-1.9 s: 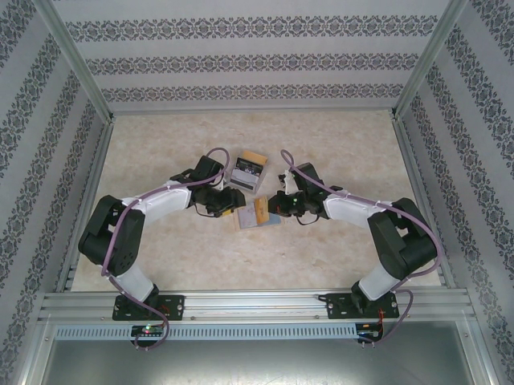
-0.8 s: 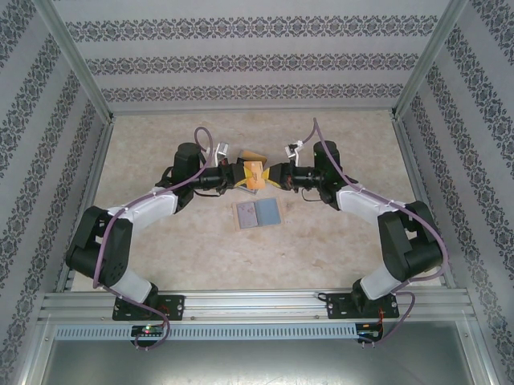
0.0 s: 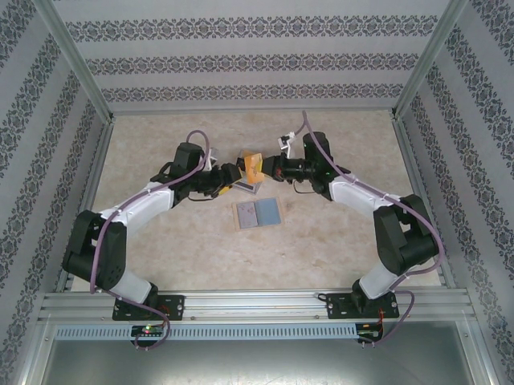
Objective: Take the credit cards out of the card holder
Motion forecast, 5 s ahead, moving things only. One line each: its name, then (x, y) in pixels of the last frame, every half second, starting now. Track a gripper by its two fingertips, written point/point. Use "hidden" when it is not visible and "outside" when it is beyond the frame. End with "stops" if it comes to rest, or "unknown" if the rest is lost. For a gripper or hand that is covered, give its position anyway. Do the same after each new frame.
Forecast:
orange credit card: (254, 168) (260, 144) (253, 144) (255, 152) (253, 157) stops
left gripper: (229, 188)/(241, 176) (200, 206)/(226, 188) (198, 208)/(226, 191) (199, 210)/(226, 194) (198, 209)/(225, 192) (195, 208)/(222, 191) (191, 207)/(218, 189) (192, 207)/(220, 189) (202, 206)/(225, 189) (226, 211)/(235, 204) (236, 214)/(243, 209)
right gripper: (258, 165)/(259, 168) (263, 144)/(264, 148) (256, 144)/(259, 148) (257, 151)/(259, 153) (255, 155)/(259, 158) (254, 167)/(258, 174) (247, 197)/(251, 205) (247, 213)/(250, 222) (251, 213)/(254, 222) stops

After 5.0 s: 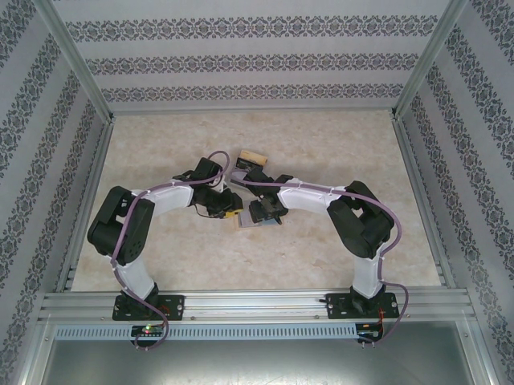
white credit card: (247, 214) (248, 214) (248, 214) (248, 214) (247, 213) (247, 213) (255, 213) stops
left gripper: (236, 214)/(243, 209) (237, 215)/(243, 211) (238, 215)/(243, 212) (239, 215)/(243, 212) (238, 214)/(241, 212) (239, 212)/(246, 208) (251, 209)/(263, 202) (245, 208)/(258, 200) (244, 210)/(254, 204) (245, 213)/(253, 208) (248, 214)/(254, 210)
right gripper: (251, 213)/(255, 222) (251, 213)/(255, 222) (251, 213)/(255, 222) (252, 213)/(255, 222) (253, 208)/(256, 217) (260, 199)/(262, 208) (268, 195)/(270, 204) (266, 199)/(267, 208) (258, 206)/(260, 215) stops

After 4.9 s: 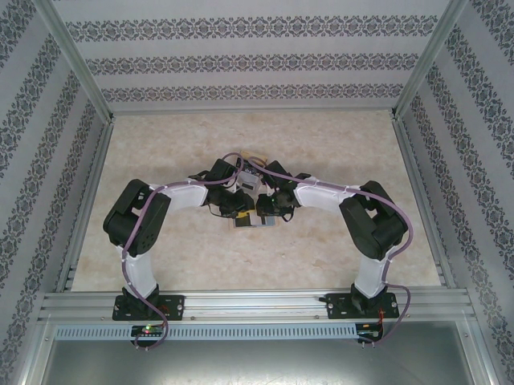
white credit card: (259, 213) (259, 213) (256, 213) (244, 195) (235, 177) (238, 161) (238, 159) (241, 163) (244, 166) (245, 173) (246, 176)
left gripper: (247, 214)/(255, 210) (250, 214)/(254, 212) (248, 213)/(251, 211) (237, 198)/(239, 196) (229, 181)/(231, 179) (234, 164)/(234, 161) (230, 165)/(233, 160) (214, 183)/(226, 167) (190, 198)/(214, 179) (186, 203)/(213, 183) (187, 204)/(213, 184)
right gripper: (257, 208)/(259, 216) (256, 208)/(259, 216) (256, 208)/(259, 216) (249, 190)/(253, 201) (244, 174)/(250, 186) (243, 162)/(255, 173) (245, 157)/(251, 164) (246, 162)/(248, 164) (249, 164)/(251, 166) (248, 171)/(251, 173) (240, 168)/(251, 178)

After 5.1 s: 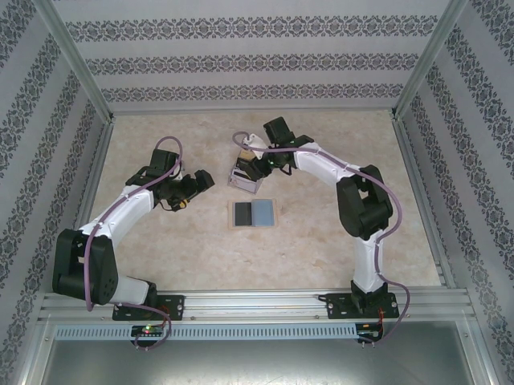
left gripper: (187, 205)/(214, 184) (188, 205)/(214, 184) (192, 206)/(217, 187) (201, 209)/(222, 193) (225, 209)/(234, 203) (234, 210)/(238, 208) stops
right gripper: (239, 167)/(251, 179) (250, 188)/(255, 199) (247, 198)/(252, 206) (243, 203)/(248, 209) (247, 206)/(251, 211) (248, 207)/(252, 212) (248, 208)/(252, 212) (249, 209)/(252, 212) (249, 209)/(251, 212) (248, 209)/(250, 211) (246, 207)/(248, 209)

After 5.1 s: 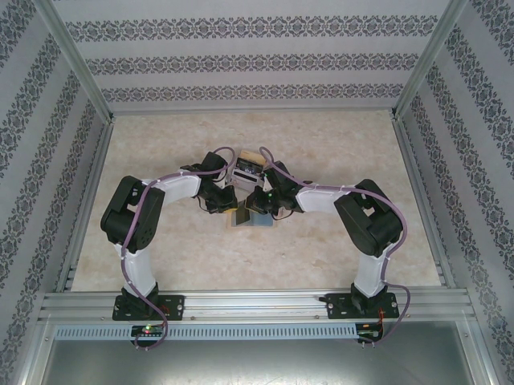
black credit card: (243, 213) (257, 207) (263, 189) (264, 174) (262, 163) (258, 153) (258, 149) (255, 152) (245, 160) (248, 161) (249, 165)
left gripper: (234, 210)/(237, 209) (233, 210)/(239, 207) (236, 194)/(248, 183) (243, 179)/(255, 167) (251, 167)/(258, 160) (256, 156)/(258, 153) (246, 160)/(254, 151) (224, 178)/(240, 160) (195, 199)/(219, 176) (193, 201)/(219, 178) (193, 203)/(220, 180)
right gripper: (246, 206)/(247, 209) (259, 199)/(261, 202) (267, 182)/(268, 184) (268, 169)/(269, 171) (267, 159)/(268, 162) (265, 155)/(265, 157) (263, 156)/(264, 158) (260, 158)/(261, 161) (251, 162)/(254, 165) stops

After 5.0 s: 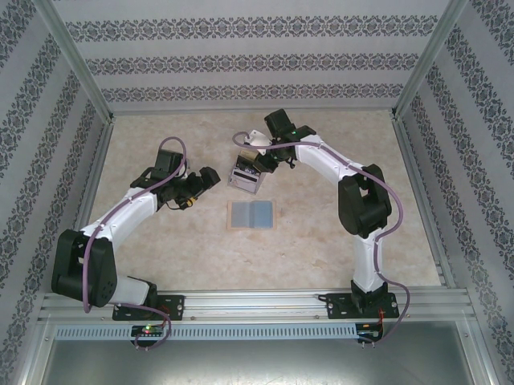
beige card holder with blue sleeves: (251, 214) (251, 214) (251, 214) (251, 214) (251, 214) (247, 214) (242, 214) stops
left gripper: (193, 203)/(220, 180) (195, 202)/(220, 182) (208, 203)/(229, 187) (224, 207)/(240, 198) (229, 213)/(239, 208) (230, 213)/(238, 209) (230, 213)/(237, 210) (228, 210)/(239, 205) (204, 192)/(225, 182) (153, 196)/(188, 186) (127, 208)/(169, 202)
right gripper: (254, 164)/(256, 167) (258, 165)/(264, 174) (265, 182)/(267, 192) (258, 208)/(259, 217) (257, 210)/(259, 219) (252, 209)/(254, 218) (248, 207)/(249, 216) (246, 204)/(248, 213) (275, 179)/(286, 191) (321, 177)/(355, 191) (336, 193)/(380, 204)

